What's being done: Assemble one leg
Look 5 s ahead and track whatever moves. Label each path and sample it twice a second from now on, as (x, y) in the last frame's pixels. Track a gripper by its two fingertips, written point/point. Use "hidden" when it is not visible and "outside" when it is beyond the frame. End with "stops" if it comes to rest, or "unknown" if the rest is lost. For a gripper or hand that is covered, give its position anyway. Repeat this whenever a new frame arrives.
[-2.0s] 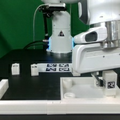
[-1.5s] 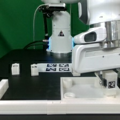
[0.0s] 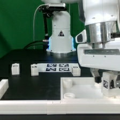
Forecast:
gripper: (100, 83)/(114, 86) (99, 83)/outside (98, 85)/(119, 83) (101, 85)/(115, 83) (103, 84)/(113, 84) (106, 83)/(113, 85) (105, 82)/(119, 85) (102, 83)/outside (100, 84)/outside (106, 83)/(116, 83) (104, 83)/(115, 83)

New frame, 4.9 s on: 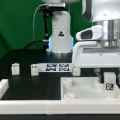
white table leg: (110, 85) (109, 85) (109, 85) (109, 85) (109, 85) (108, 84) (107, 84) (108, 84) stops
gripper: (104, 83)/(115, 83) (105, 82)/(114, 84) (107, 82)/(113, 84) (102, 81)/outside (98, 82)/outside (97, 83)/(119, 82) (103, 83)/(113, 83) (102, 82)/(113, 84) (103, 81)/(109, 83) (99, 80)/(115, 85) (97, 80)/outside

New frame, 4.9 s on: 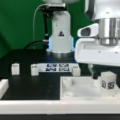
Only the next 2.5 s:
white table leg: (108, 84) (108, 84) (108, 84) (106, 85) (97, 84) (89, 84)
white square tabletop: (89, 89) (89, 89) (88, 89) (88, 89) (82, 88) (78, 88)
gripper: (98, 80)/outside (95, 80)/(119, 81) (98, 81)/(116, 81) (102, 81)/(112, 81) (93, 80)/(102, 82) (85, 78)/(96, 83)

